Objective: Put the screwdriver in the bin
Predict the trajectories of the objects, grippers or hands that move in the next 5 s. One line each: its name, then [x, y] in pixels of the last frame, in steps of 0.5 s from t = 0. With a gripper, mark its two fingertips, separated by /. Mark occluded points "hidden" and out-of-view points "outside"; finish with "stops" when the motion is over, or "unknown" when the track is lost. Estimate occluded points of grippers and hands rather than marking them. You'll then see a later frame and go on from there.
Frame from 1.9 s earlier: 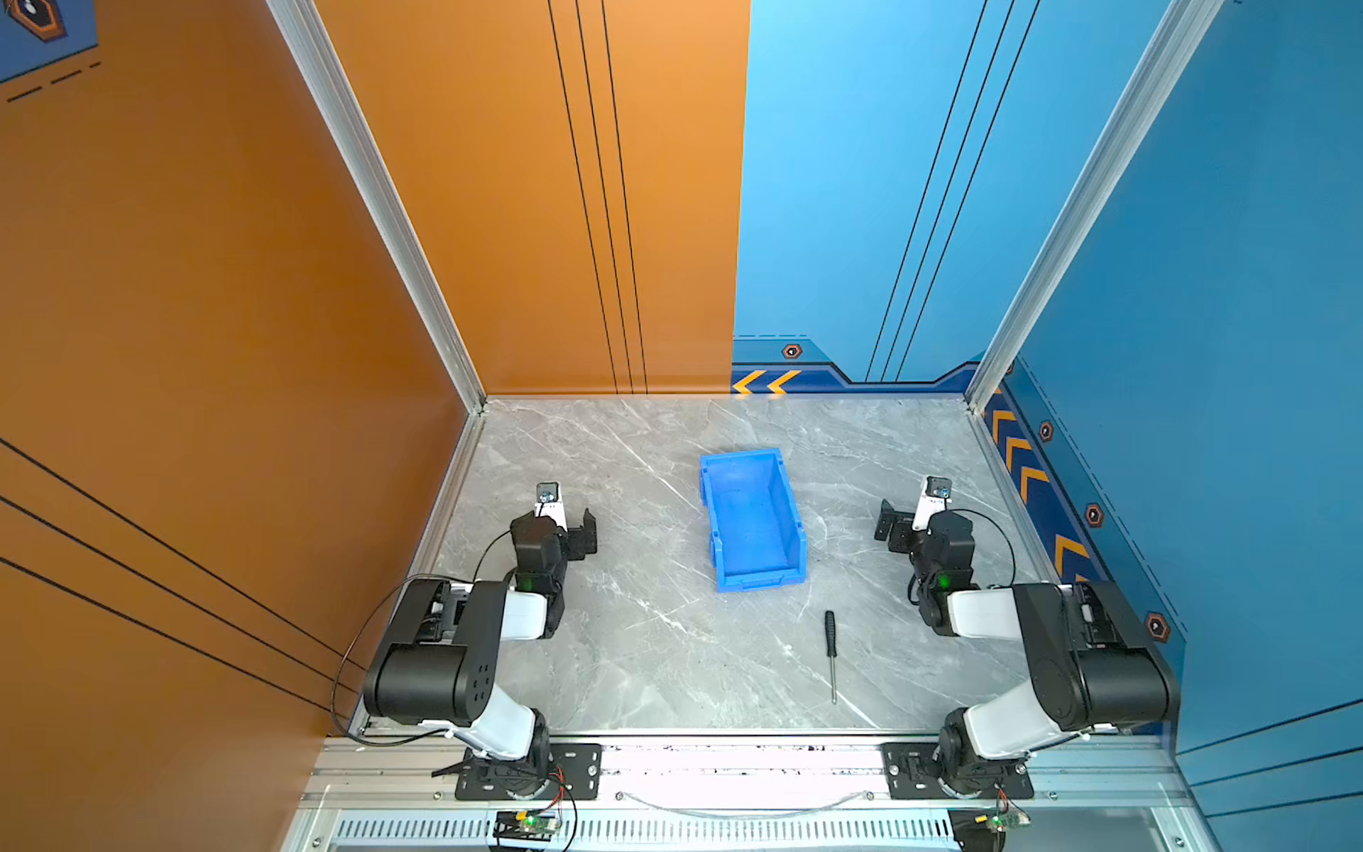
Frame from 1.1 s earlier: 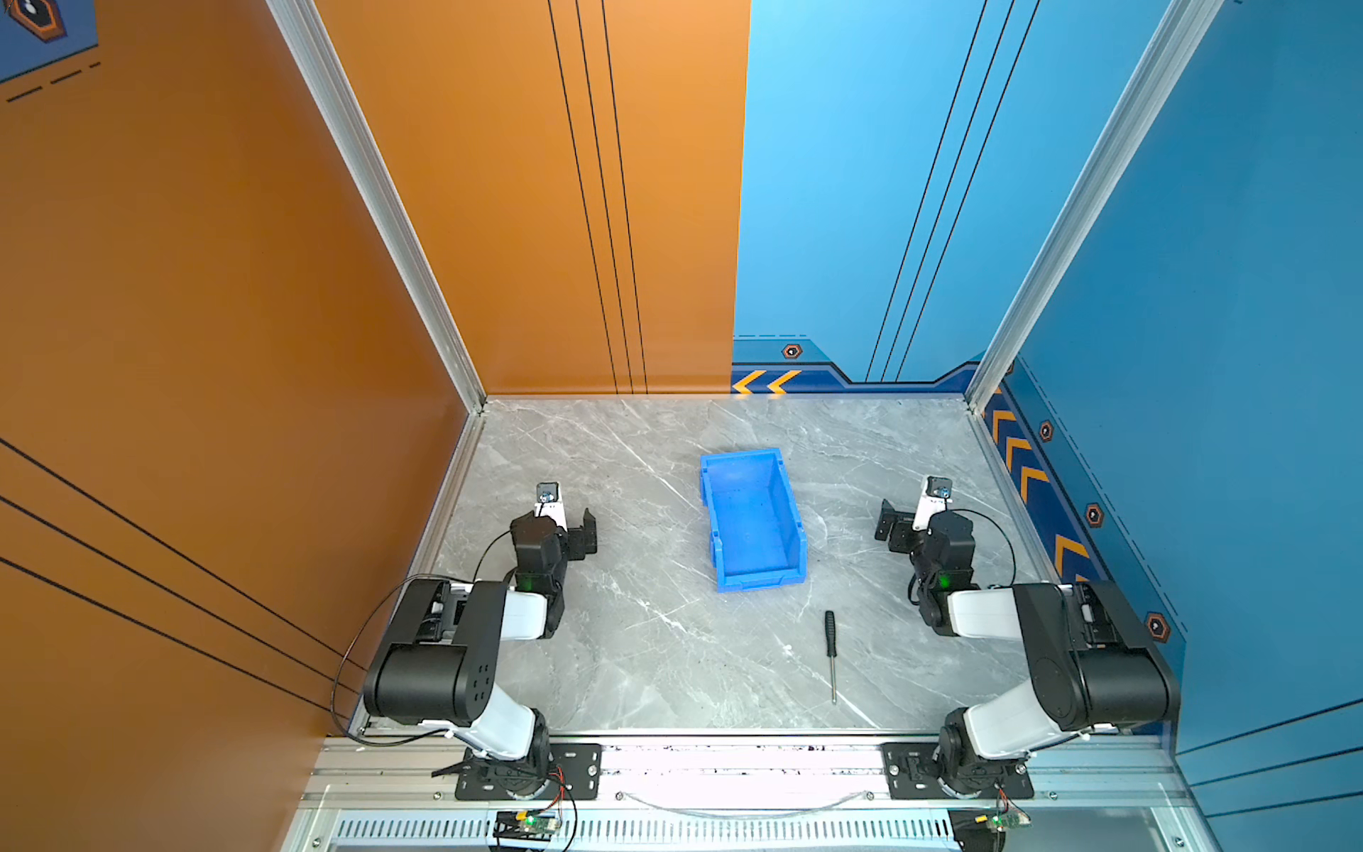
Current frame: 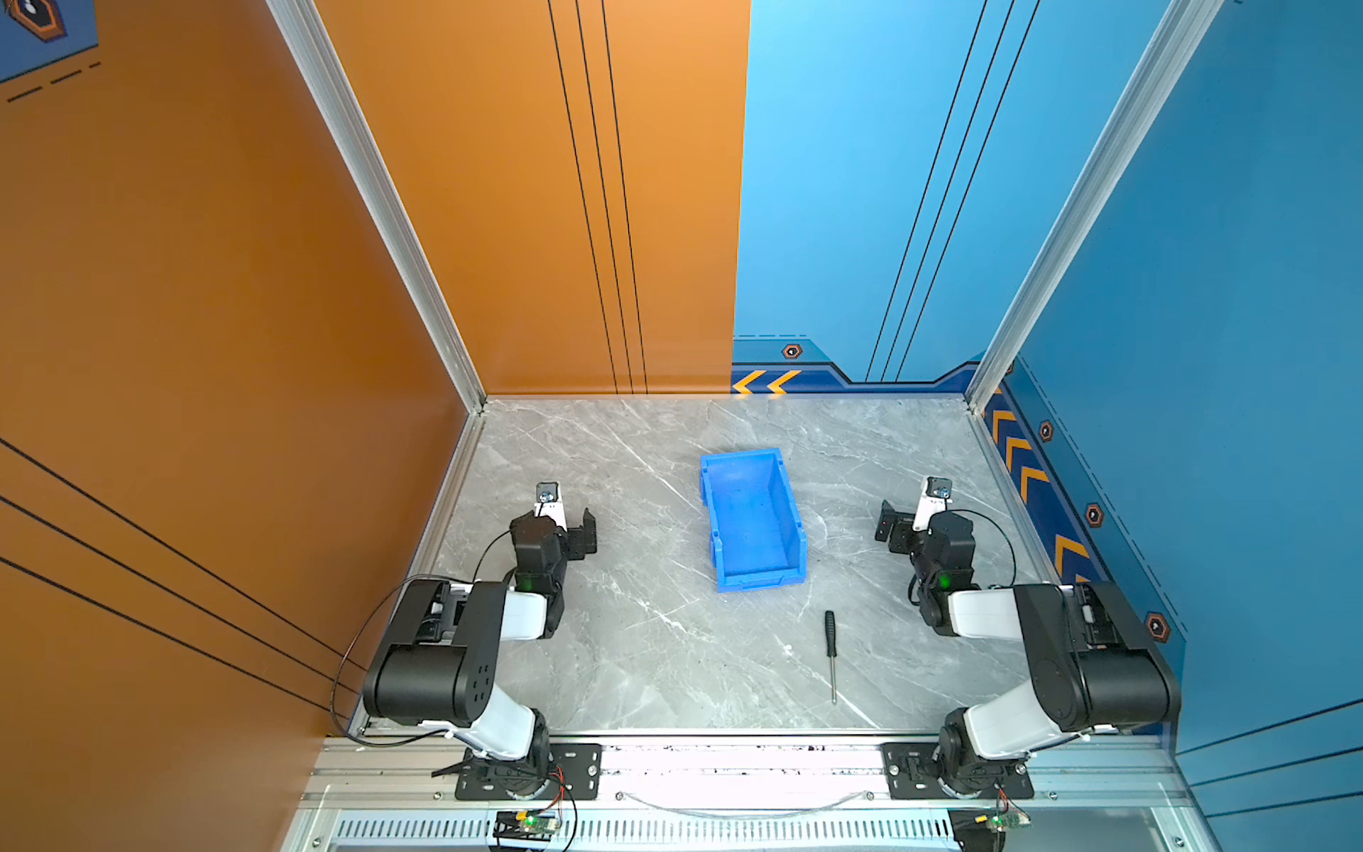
black-handled screwdriver: [831, 648] [831, 648] [831, 648] [831, 648] [831, 648] [831, 648] [831, 648] [831, 648] [835, 631] [838, 605] [813, 554]
left gripper: [526, 513]/[590, 509] [509, 507]/[573, 501] [503, 501]/[569, 493] [575, 508]/[635, 518] [642, 535]/[694, 555] [699, 584]/[745, 613] [725, 613]/[767, 649] [718, 615]/[760, 652] [699, 605]/[744, 637] [676, 590]/[725, 617] [664, 583]/[715, 606]
right gripper: [884, 501]/[946, 507] [882, 489]/[946, 497] [870, 482]/[936, 492] [868, 522]/[930, 519] [846, 583]/[890, 557] [829, 619]/[861, 595] [825, 629]/[848, 618] [824, 632]/[841, 628] [827, 613]/[842, 612] [831, 582]/[846, 581] [805, 531]/[819, 531]

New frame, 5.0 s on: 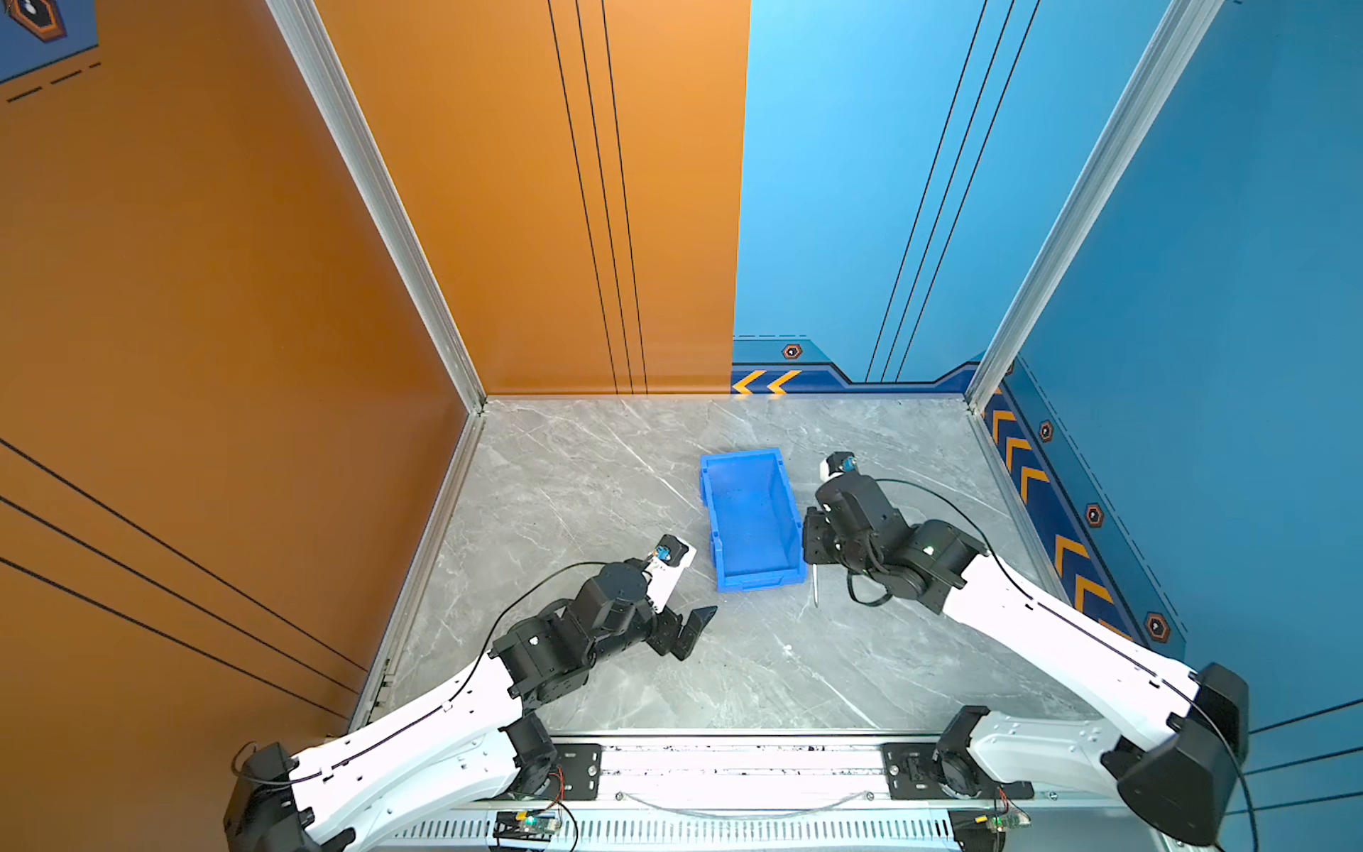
black-handled screwdriver: [816, 556] [775, 528] [752, 515] [748, 516] [745, 518] stops
left gripper: [664, 584]/[716, 607] [663, 571]/[714, 593] [668, 560]/[718, 583] [670, 557]/[719, 581] [662, 554]/[713, 575] [655, 556]/[706, 577] [650, 556]/[703, 575] [637, 561]/[692, 581] [613, 562]/[670, 576] [594, 560]/[654, 570] [544, 555]/[609, 556]
right gripper: [807, 532]/[822, 532] [767, 509]/[782, 509] [744, 498]/[759, 498] [740, 500]/[755, 500] [737, 505]/[752, 505] [733, 507]/[748, 507] [727, 509]/[751, 507] [721, 494]/[755, 492] [736, 488]/[782, 481] [789, 467]/[845, 463] [857, 470]/[919, 473]

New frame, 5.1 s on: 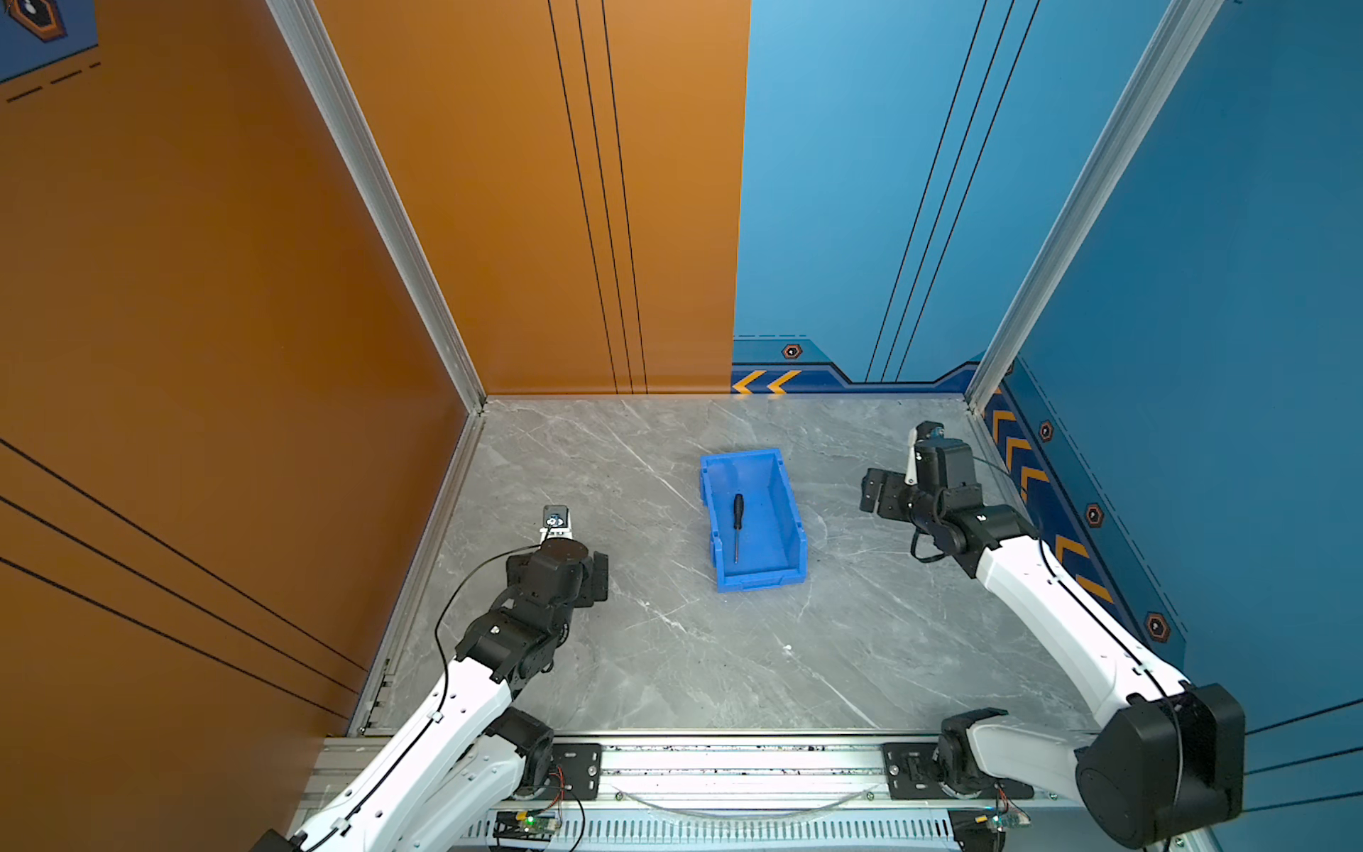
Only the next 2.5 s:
left gripper: [537, 554]/[603, 554] [516, 560]/[582, 558] [507, 553]/[573, 547] [510, 530]/[576, 524] [519, 518]/[583, 511] [526, 513]/[590, 509]
right gripper: [867, 471]/[929, 475] [896, 513]/[956, 523] [906, 527]/[965, 540] [889, 513]/[948, 522] stops

